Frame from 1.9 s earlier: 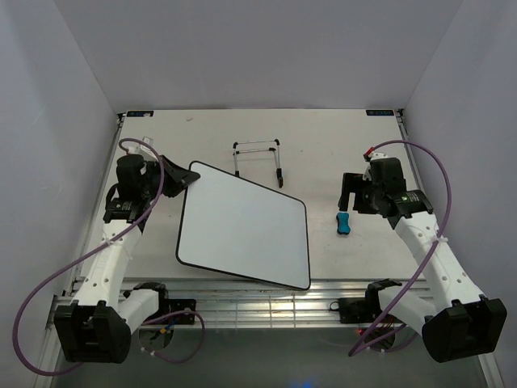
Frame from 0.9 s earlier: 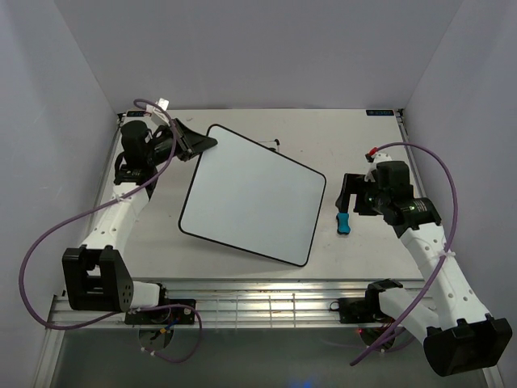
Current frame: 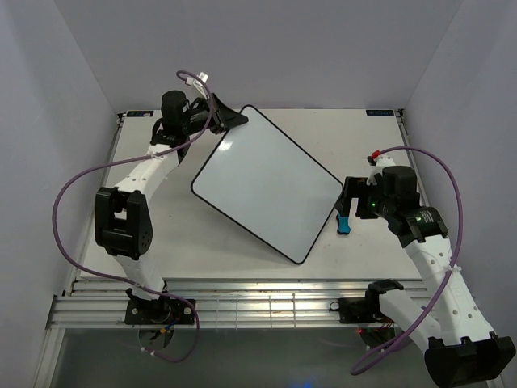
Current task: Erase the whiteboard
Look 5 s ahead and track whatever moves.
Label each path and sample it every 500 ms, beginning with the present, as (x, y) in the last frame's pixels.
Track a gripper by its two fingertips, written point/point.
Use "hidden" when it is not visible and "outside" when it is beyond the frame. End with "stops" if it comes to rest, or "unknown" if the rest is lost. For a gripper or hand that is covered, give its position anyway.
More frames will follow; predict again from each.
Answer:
black-framed whiteboard: (269, 185) (270, 182) (270, 179) (269, 191) (266, 211) (267, 213) (276, 218) (288, 222) (287, 222) (283, 222) (280, 222)
robot's left gripper: (247, 118)/(247, 118) (252, 103)/(252, 103) (251, 100)/(251, 100) (245, 132)/(246, 132) (245, 142)/(245, 142) (240, 144)/(240, 145) (226, 118)/(234, 133) (215, 138)/(217, 157) (224, 146)/(221, 174) (235, 165)/(231, 183) (236, 176)/(233, 188)
robot's right gripper: (337, 204)/(362, 204) (337, 204)/(363, 203) (333, 199)/(357, 193) (328, 176)/(352, 159) (310, 181)/(320, 165) (292, 194)/(292, 193) (298, 196)/(298, 196) (303, 203)/(303, 202) (302, 208)/(303, 207) (298, 202)/(298, 201) (296, 202)/(296, 201)

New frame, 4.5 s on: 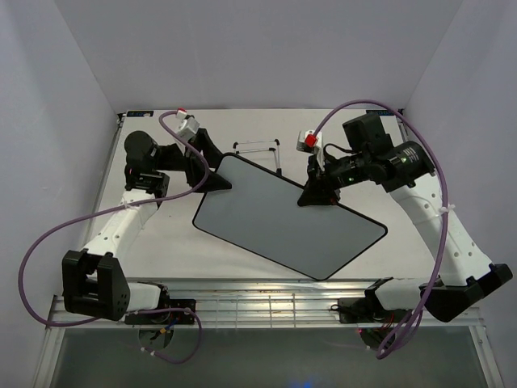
black-framed whiteboard: (283, 222) (280, 222) (277, 221) (271, 208) (273, 177) (281, 146) (274, 129) (263, 130) (254, 131) (255, 135) (256, 136)
robot's left gripper: (236, 166)/(232, 184) (236, 177)/(233, 188) (236, 187)/(236, 188) (233, 175)/(233, 175) (232, 140)/(232, 140) (239, 118)/(239, 118) (224, 98)/(224, 98) (220, 105)/(220, 105) (211, 104)/(211, 104) (212, 111)/(212, 111) (212, 115)/(212, 115)
robot's right gripper: (297, 202)/(298, 201) (296, 201)/(296, 201) (296, 198)/(296, 196) (306, 186)/(323, 161) (352, 184)/(382, 169) (349, 205)/(376, 192) (348, 213)/(375, 201) (345, 217)/(371, 203) (339, 221)/(363, 204) (335, 225)/(358, 206) (329, 228)/(350, 209)

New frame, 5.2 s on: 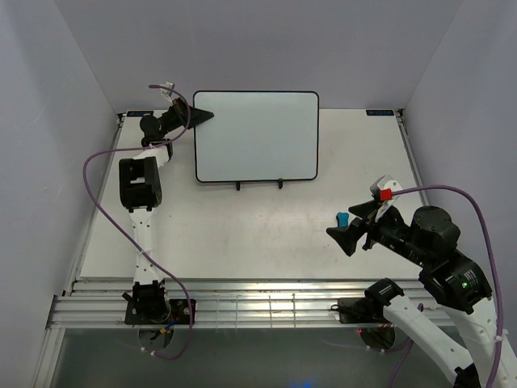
robot's left gripper: (212, 113)/(212, 113) (212, 112)/(212, 112) (212, 107)/(212, 107) (211, 119)/(211, 119) (210, 119)/(210, 119) (207, 121)/(207, 121) (204, 122)/(204, 122) (189, 126)/(190, 126) (180, 125)/(185, 125) (153, 113)/(172, 101) (143, 184)/(170, 177)
robot's right gripper: (327, 228)/(347, 208) (325, 228)/(345, 208) (323, 227)/(342, 207) (317, 229)/(336, 208) (316, 230)/(334, 208) (316, 230)/(333, 208) (316, 231)/(333, 209) (314, 233)/(330, 212) (316, 227)/(335, 208) (339, 200)/(368, 199) (362, 201)/(393, 203)

